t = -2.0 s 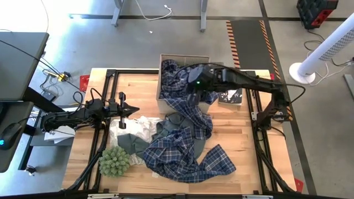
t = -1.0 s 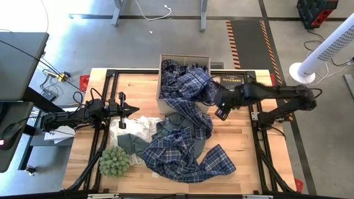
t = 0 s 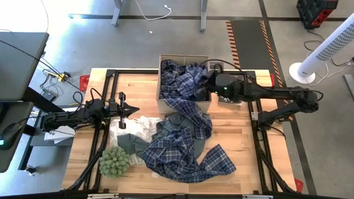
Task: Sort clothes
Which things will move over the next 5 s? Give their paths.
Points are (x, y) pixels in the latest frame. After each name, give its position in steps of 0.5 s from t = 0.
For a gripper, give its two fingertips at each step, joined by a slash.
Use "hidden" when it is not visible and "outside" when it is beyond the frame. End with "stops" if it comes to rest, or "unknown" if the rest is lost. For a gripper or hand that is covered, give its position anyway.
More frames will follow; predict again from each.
robot's right gripper: (193, 80)/(198, 75) (187, 89)/(190, 85) (184, 78)/(188, 73) (184, 86)/(188, 81) (185, 90)/(188, 86) (188, 80)/(191, 73) (186, 85)/(189, 80) (185, 87)/(187, 84) (195, 85)/(197, 80) (210, 129)/(212, 125) (199, 122)/(200, 121)

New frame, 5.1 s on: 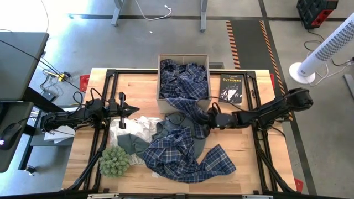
blue plaid garment: (186, 95) (186, 95) (186, 95) (183, 91) (178, 85) (175, 83) (177, 83) (181, 81) stops
beige fabric storage box: (184, 85) (184, 85) (184, 85) (181, 85) (176, 86) (174, 86) (177, 85) (181, 84) stops
robot's right gripper: (195, 121)/(196, 120) (184, 105)/(184, 105) (215, 114)/(218, 110) (192, 116)/(193, 114) (178, 100)/(178, 99) (175, 64)/(175, 64) (183, 86)/(183, 86) (185, 74)/(186, 74) (178, 64)/(182, 59) (191, 67)/(194, 61) (178, 70)/(181, 65)

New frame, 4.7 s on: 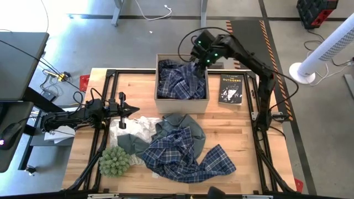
blue plaid garment: (186, 159) (186, 159) (186, 159) (186, 159) (186, 159) (186, 159) (182, 155) (162, 122) (176, 49) (187, 65) (185, 81)
robot's right gripper: (193, 72)/(196, 66) (172, 76)/(176, 72) (177, 79)/(180, 75) (181, 90)/(182, 82) (177, 145)/(176, 138) (175, 158)/(170, 151) (174, 151)/(173, 150) (161, 100)/(161, 99) (199, 8)/(199, 7) (180, 58)/(180, 58) (180, 88)/(180, 88)

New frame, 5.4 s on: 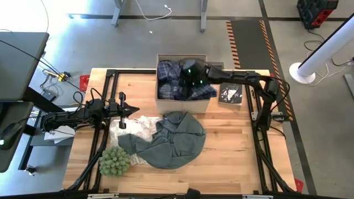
robot's right gripper: (177, 83)/(178, 80) (185, 69)/(188, 63) (211, 90)/(214, 85) (217, 89)/(220, 84) (192, 79)/(195, 74) (183, 97)/(185, 92) (185, 84)/(188, 79) (165, 74)/(168, 69) (177, 92)/(180, 88) (177, 76)/(180, 71) (179, 139)/(177, 132)

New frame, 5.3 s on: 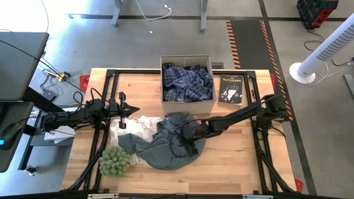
grey-green shirt: (169, 143) (170, 143) (170, 143) (168, 119) (200, 55) (194, 75) (186, 91) (186, 91) (186, 91) (185, 91) (181, 90)
robot's right gripper: (178, 146)/(176, 139) (181, 136)/(180, 126) (180, 131)/(180, 130) (177, 95)/(177, 93) outside (189, 53)/(189, 52) (185, 93)/(186, 91) (190, 77)/(193, 72) (215, 102)/(217, 96) (214, 112)/(217, 108) (193, 115)/(193, 111)

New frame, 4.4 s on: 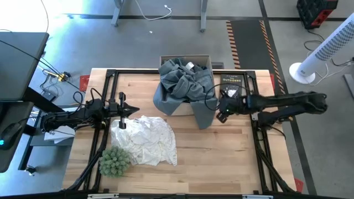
grey-green shirt: (186, 91) (182, 90) (177, 87) (179, 91) (179, 91) (178, 91) (173, 91) (172, 91) stops
beige fabric storage box: (188, 85) (183, 85) (180, 86) (180, 86) (180, 86) (180, 86) (175, 87) stops
robot's right gripper: (219, 109)/(223, 104) (196, 118)/(196, 114) (182, 84)/(184, 80) (177, 93)/(178, 86) (210, 121)/(211, 116) (194, 124)/(196, 120) (177, 112)/(177, 111) (184, 126)/(184, 123) (190, 128)/(184, 124) (181, 119)/(181, 118) (156, 88)/(156, 88)

